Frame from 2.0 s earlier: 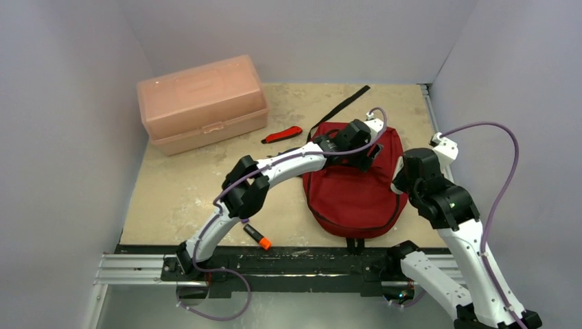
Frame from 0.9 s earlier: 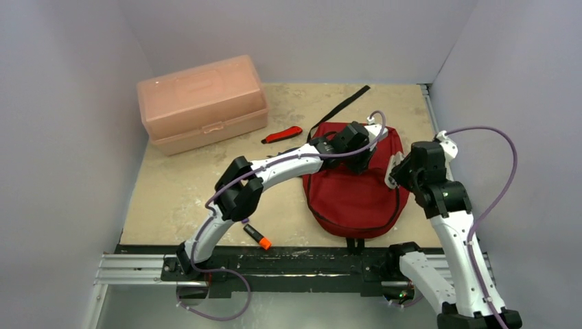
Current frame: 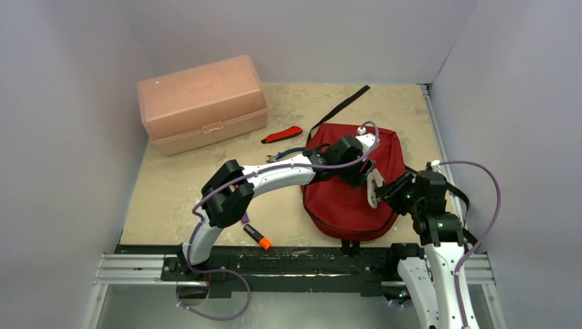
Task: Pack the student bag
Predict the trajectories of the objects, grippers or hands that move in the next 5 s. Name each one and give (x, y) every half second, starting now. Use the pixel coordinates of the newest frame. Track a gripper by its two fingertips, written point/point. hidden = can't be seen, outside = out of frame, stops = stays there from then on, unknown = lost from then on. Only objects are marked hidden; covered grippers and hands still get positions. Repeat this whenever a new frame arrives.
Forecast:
flat white stationery item: (374, 188) (374, 188) (374, 194) (357, 197) (357, 183) (353, 175) (357, 168) (359, 171) (360, 171) (361, 167) (362, 166)
robot's left gripper: (352, 171)/(364, 180) (351, 163)/(363, 172) (358, 165)/(358, 165) (364, 161)/(364, 161) stops
robot's right gripper: (377, 190)/(382, 194) (378, 190)/(383, 194) (379, 195)/(383, 199) (363, 199)/(366, 204) (364, 185)/(366, 190) (357, 172)/(360, 176) (366, 166)/(373, 171) (372, 170)/(385, 178) (359, 189)/(361, 191) (373, 162)/(373, 162) (378, 158)/(378, 158)

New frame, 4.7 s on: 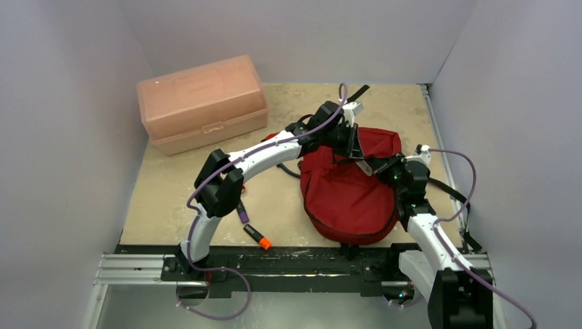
robot's left gripper: (364, 157)/(364, 157) (364, 159)/(364, 159) (364, 159)/(364, 159) (363, 158)/(363, 158) (359, 160)/(359, 160) (360, 159)/(360, 159) (361, 157)/(361, 157) (363, 153)/(363, 153) (355, 157)/(363, 158) (289, 148)/(308, 154) (203, 156)/(227, 160)
robot's right gripper: (372, 159)/(372, 159) (374, 162)/(374, 162) (363, 165)/(363, 165) (368, 157)/(368, 157) (357, 162)/(357, 162) (360, 167)/(360, 167) (363, 172)/(363, 172) (368, 152)/(368, 152) (368, 167)/(374, 172) (346, 169)/(356, 171) (251, 191)/(267, 185)

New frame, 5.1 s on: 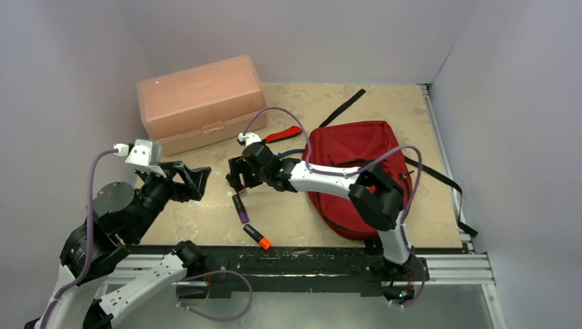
small red and black stamp: (236, 182) hidden hidden (338, 165) hidden hidden hidden hidden hidden hidden hidden
robot's left gripper: (186, 161)/(211, 165) (186, 169)/(211, 174) (212, 163)/(236, 168) (308, 168)/(324, 178) (325, 174)/(340, 177) (323, 191)/(331, 191) (323, 193)/(329, 194) (318, 187)/(328, 189) (277, 178)/(291, 181) (226, 161)/(244, 162) (185, 161)/(207, 159)
robot's right gripper: (231, 184)/(248, 178) (229, 189)/(240, 184) (263, 165)/(271, 163) (349, 185)/(357, 187) (354, 177)/(360, 181) (351, 160)/(355, 165) (343, 141)/(347, 146) (336, 158)/(349, 164) (348, 168)/(362, 173) (273, 213)/(288, 205) (250, 243)/(262, 230)

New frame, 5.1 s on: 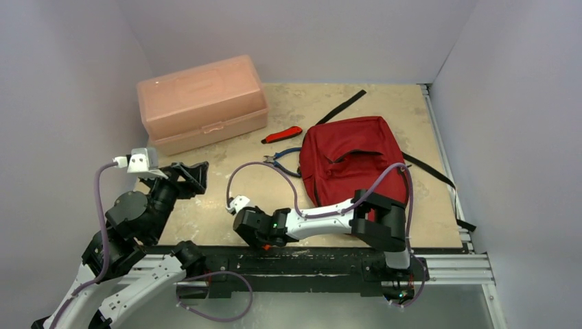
orange-capped highlighter: (257, 237) (275, 211) (347, 172) (358, 166) hidden hidden hidden hidden hidden hidden hidden
robot's left gripper: (185, 162)/(207, 160) (189, 162)/(211, 160) (234, 166)/(255, 167) (257, 177)/(275, 177) (259, 182)/(276, 181) (256, 184)/(273, 183) (254, 183)/(270, 183) (253, 185)/(270, 184) (221, 165)/(243, 165) (187, 166)/(210, 164) (179, 170)/(203, 168)
robot's right gripper: (252, 242)/(261, 232) (274, 211)/(276, 210) (346, 170)/(349, 172) (358, 163)/(359, 166) (359, 141)/(359, 145) (366, 145)/(367, 149) (349, 140)/(356, 153) (347, 163)/(364, 175) (318, 187)/(340, 187) (227, 213)/(245, 200) (234, 214)/(241, 207)

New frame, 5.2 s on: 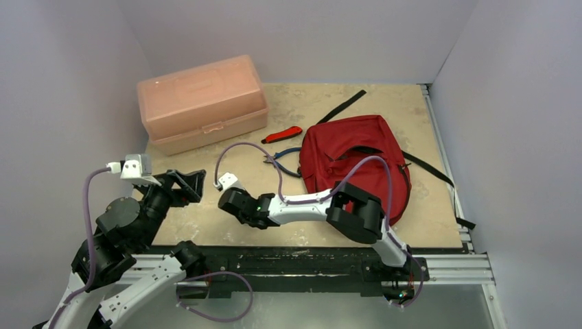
purple-capped highlighter: hidden (300, 176) (359, 161) (361, 159) hidden hidden hidden hidden hidden hidden hidden
robot's left gripper: (180, 170)/(204, 168) (195, 169)/(219, 168) (213, 170)/(236, 170) (219, 174)/(241, 173) (221, 179)/(242, 179) (244, 184)/(264, 183) (268, 188)/(284, 186) (264, 190)/(280, 188) (266, 190)/(282, 188) (293, 190)/(308, 186) (293, 193)/(306, 190)
robot's right gripper: (242, 208)/(242, 208) (305, 162)/(308, 162) (355, 170)/(358, 172) (359, 149)/(360, 153) (350, 138)/(353, 148) (347, 154)/(364, 168) (331, 148)/(346, 146) (323, 157)/(331, 153) (330, 154)/(330, 154) (323, 154)/(329, 153) (324, 155)/(324, 155)

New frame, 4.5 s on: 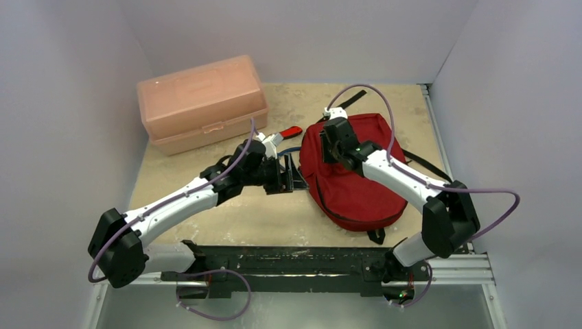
robot's left gripper: (293, 190)/(307, 186) (293, 193)/(306, 190) (294, 195)/(308, 191) (296, 196)/(309, 192) (296, 198)/(309, 194) (307, 190)/(321, 185) (324, 171)/(333, 168) (330, 169)/(330, 169) (327, 172)/(327, 172) (318, 173)/(333, 168) (299, 167)/(311, 171)
robot's right gripper: (323, 154)/(329, 153) (324, 155)/(324, 155) (325, 154)/(325, 154) (326, 155)/(327, 155) (327, 153)/(328, 153) (329, 154)/(329, 154) (330, 153)/(330, 153) (337, 152)/(337, 152) (399, 152)/(399, 152) (387, 136)/(409, 149) (392, 185)/(409, 209)

